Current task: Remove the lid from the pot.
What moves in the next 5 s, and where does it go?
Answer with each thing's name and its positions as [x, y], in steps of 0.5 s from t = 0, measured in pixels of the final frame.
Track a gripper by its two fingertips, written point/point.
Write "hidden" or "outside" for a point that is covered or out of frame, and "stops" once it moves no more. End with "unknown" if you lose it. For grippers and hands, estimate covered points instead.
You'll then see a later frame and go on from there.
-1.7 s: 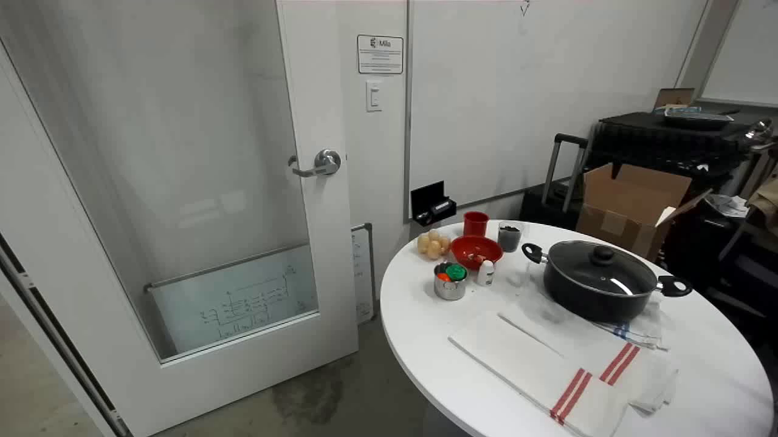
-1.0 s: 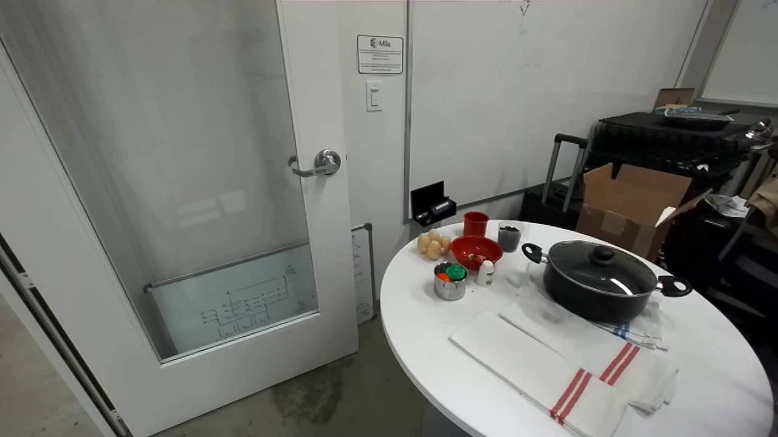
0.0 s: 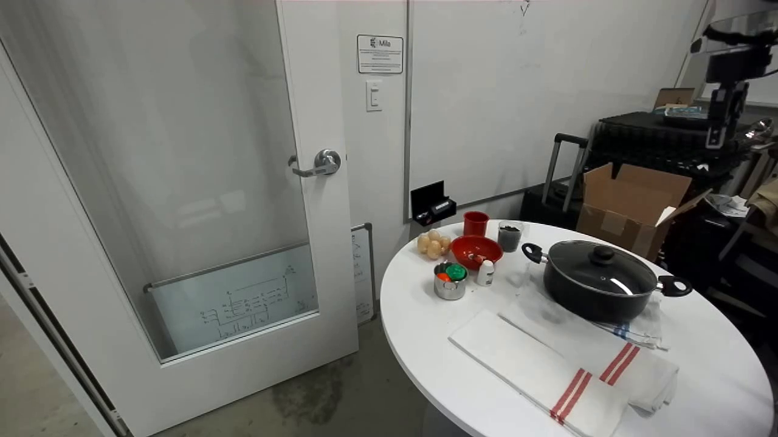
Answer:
glass lid with black knob: [602, 267] [602, 267] [602, 267] [602, 267] [602, 267] [602, 267] [602, 267] [602, 267] [602, 267] [601, 264] [595, 250]
gripper: [724, 141]/[712, 149] [663, 180]/[653, 192] [631, 207]/[621, 220] [619, 227]/[611, 241] [616, 238]/[610, 251] [611, 239]/[606, 252] [608, 245]/[604, 257] [608, 247]/[604, 259] [605, 252]/[603, 259] [605, 251]/[603, 258] [601, 233]/[599, 238]

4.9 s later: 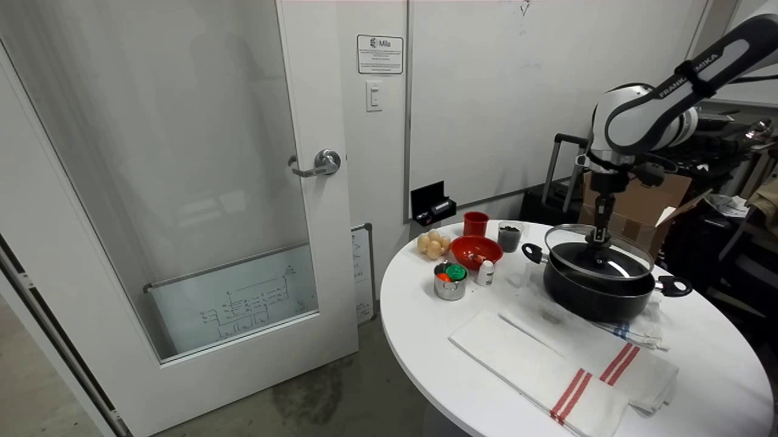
glass lid with black knob: [598, 251] [577, 245] [555, 239] [537, 245] [536, 262] [537, 278] [541, 304] [544, 324] [541, 333] [539, 342] [538, 344]
gripper: [602, 236]/[600, 242] [587, 211]/[587, 217] [559, 206]/[561, 213] [536, 224]/[541, 232] [530, 251]/[540, 259] [531, 258]/[542, 266] [535, 281]/[546, 290] [539, 308]/[550, 318] [535, 312]/[547, 323] [532, 321]/[545, 333] [532, 322]/[544, 335]

